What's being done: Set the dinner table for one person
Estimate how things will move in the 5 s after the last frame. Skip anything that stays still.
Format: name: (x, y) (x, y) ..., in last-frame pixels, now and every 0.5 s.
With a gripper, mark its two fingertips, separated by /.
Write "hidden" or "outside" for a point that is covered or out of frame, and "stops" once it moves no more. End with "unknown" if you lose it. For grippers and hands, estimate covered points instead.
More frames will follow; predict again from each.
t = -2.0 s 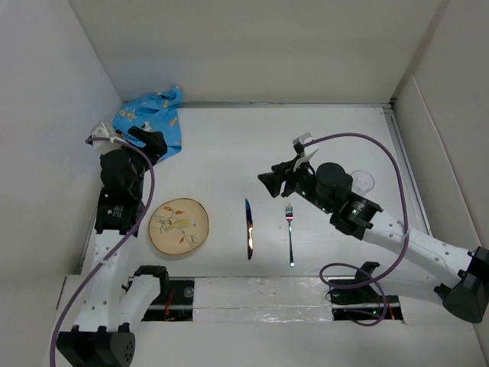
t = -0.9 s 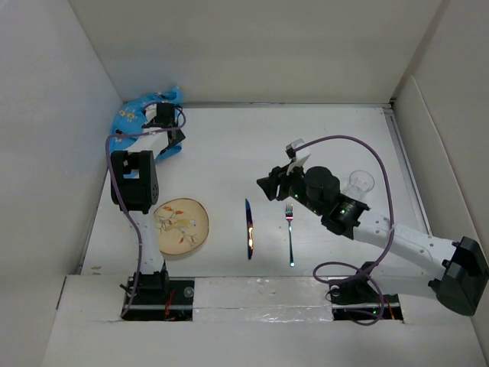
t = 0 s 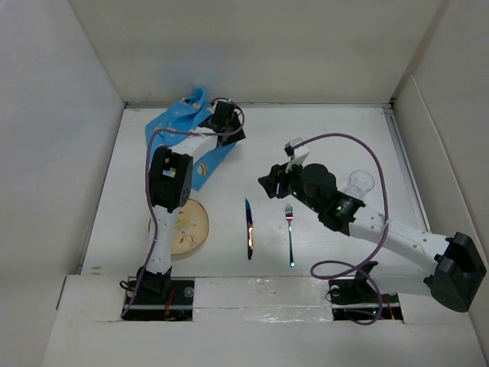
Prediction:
robot's left gripper: (233, 139)/(242, 135) (187, 138)/(198, 129) (174, 152)/(184, 139) (171, 146)/(179, 136) (167, 152)/(175, 141) (172, 147)/(174, 145) (171, 126)/(173, 124) (171, 108)/(172, 107) (172, 106)/(173, 104) (173, 106)/(175, 104) (178, 105)/(179, 104)
robot's right gripper: (258, 178)/(268, 173) (262, 179)/(262, 179) (258, 181)/(263, 179) (250, 186)/(256, 183) (242, 187)/(247, 184) (222, 187)/(232, 183) (204, 186)/(216, 183) (200, 187)/(211, 183) (208, 188)/(208, 188) (206, 193)/(219, 189) (209, 193)/(216, 191)

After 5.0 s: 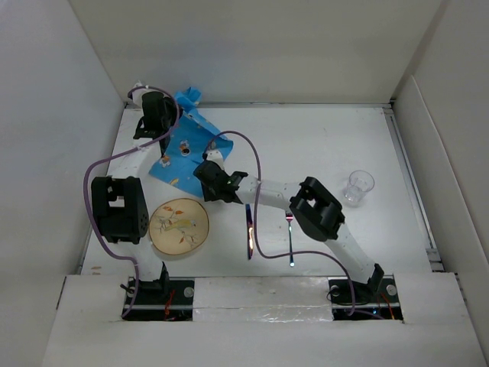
blue patterned placemat: (189, 143) (189, 143) (192, 146) (199, 151) (199, 151) (199, 151) (199, 152) (200, 152) (202, 143) (198, 137) (194, 147)
robot's left gripper: (178, 105)/(179, 104) (178, 105)/(179, 104) (172, 105)/(173, 103) (176, 105)/(177, 104) (175, 105)/(176, 104) (175, 105)/(176, 104) (175, 105)/(176, 104) (174, 106)/(175, 104) (170, 98)/(171, 97) (156, 52)/(157, 50) (154, 97)/(155, 95)
robot's right gripper: (208, 193)/(216, 191) (203, 189)/(207, 188) (224, 188)/(224, 188) (261, 172)/(261, 172) (235, 186)/(245, 184) (239, 185)/(246, 184) (243, 183)/(250, 182) (244, 183)/(244, 183) (276, 143)/(276, 143) (307, 56)/(311, 57) (255, 171)/(265, 167)

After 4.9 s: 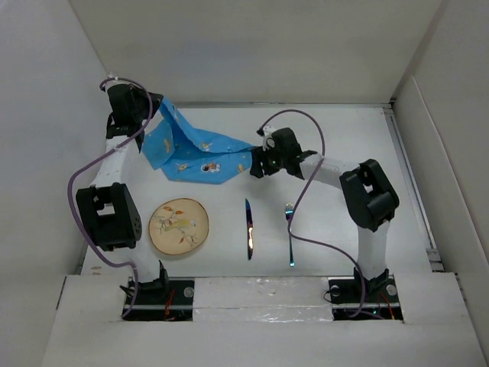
blue patterned placemat: (194, 147) (194, 147) (193, 147) (193, 147) (203, 141) (231, 92) (239, 109) (245, 134) (250, 154) (251, 158) (251, 159)
robot's left gripper: (159, 95)/(161, 94) (150, 94)/(151, 92) (147, 96)/(149, 94) (146, 94)/(147, 93) (144, 87)/(145, 85) (147, 56)/(148, 55) (174, 148)/(175, 147) (173, 168)/(174, 167) (176, 180)/(177, 179) (177, 186)/(181, 179) (160, 151)/(166, 142)
robot's right gripper: (250, 170)/(261, 166) (256, 158)/(266, 155) (258, 158)/(269, 156) (257, 156)/(261, 155) (269, 132)/(269, 132) (328, 52)/(328, 52) (314, 168)/(314, 168) (321, 185)/(321, 185) (325, 186)/(325, 186) (325, 186)/(325, 186) (323, 186)/(332, 189)

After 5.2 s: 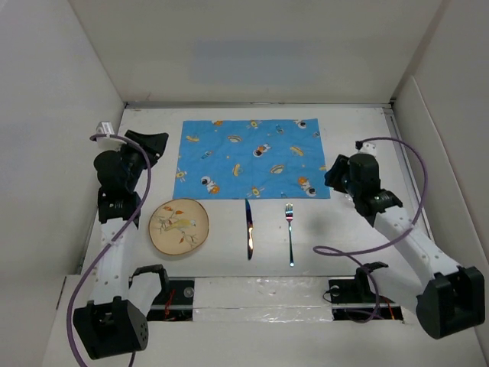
clear drinking glass: (358, 187) (358, 187) (358, 187) (355, 176) (350, 158) (322, 125) (304, 119) (305, 125) stops
robot's left gripper: (159, 140)/(166, 133) (177, 167)/(181, 167) (182, 175)/(190, 175) (182, 176)/(191, 176) (182, 176)/(191, 176) (182, 176)/(190, 176) (180, 176)/(188, 175) (180, 176)/(188, 175) (179, 176)/(187, 175) (179, 173)/(181, 173) (169, 170)/(180, 168)
robot's right gripper: (326, 174)/(336, 177) (369, 168)/(374, 171) (367, 176)/(382, 186) (367, 184)/(376, 190) (369, 171)/(369, 171) (327, 112)/(327, 112) (316, 113)/(316, 113) (317, 122)/(317, 122) (311, 123)/(323, 125) (275, 130)/(275, 130) (208, 223)/(216, 219)

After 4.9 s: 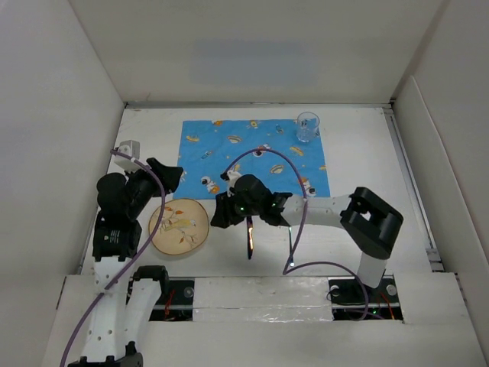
beige bird-pattern plate: (179, 226) (179, 226) (176, 230) (220, 169) (241, 153) (245, 158) (248, 163) stops
iridescent fork: (290, 234) (290, 234) (290, 234) (290, 234) (290, 234) (290, 234) (290, 234) (290, 234) (290, 234) (279, 238) (274, 239)
robot's right gripper: (211, 223)/(219, 219) (200, 226)/(206, 224) (200, 225)/(201, 225) (238, 162)/(238, 162) (269, 152)/(270, 152) (269, 161)/(269, 162) (267, 159)/(273, 164) (287, 161)/(287, 161) (288, 230)/(296, 232) (277, 234)/(279, 235) (274, 234)/(274, 234)

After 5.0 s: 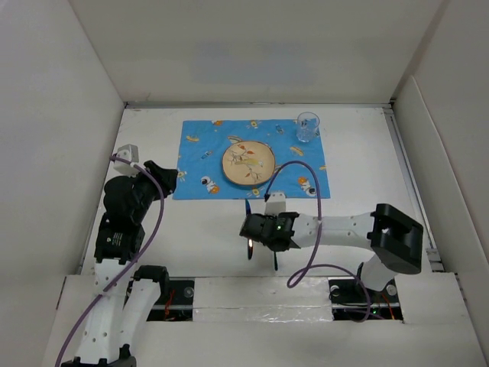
iridescent fork: (274, 239) (204, 165) (210, 161) stops
iridescent knife: (249, 229) (249, 229) (249, 229) (249, 229) (249, 229) (249, 229) (249, 229) (249, 228) (250, 228) (252, 229) (261, 236)
robot's left gripper: (167, 172)/(176, 170) (154, 174)/(162, 169) stops
robot's right gripper: (274, 234)/(274, 234) (205, 159)/(205, 159) (211, 158)/(211, 158) (209, 158)/(209, 158) (209, 162)/(210, 162) (208, 163)/(209, 163) (241, 207)/(249, 205) (249, 241)/(259, 238) (245, 236)/(252, 234) (248, 231)/(250, 231) (261, 240)/(263, 239)

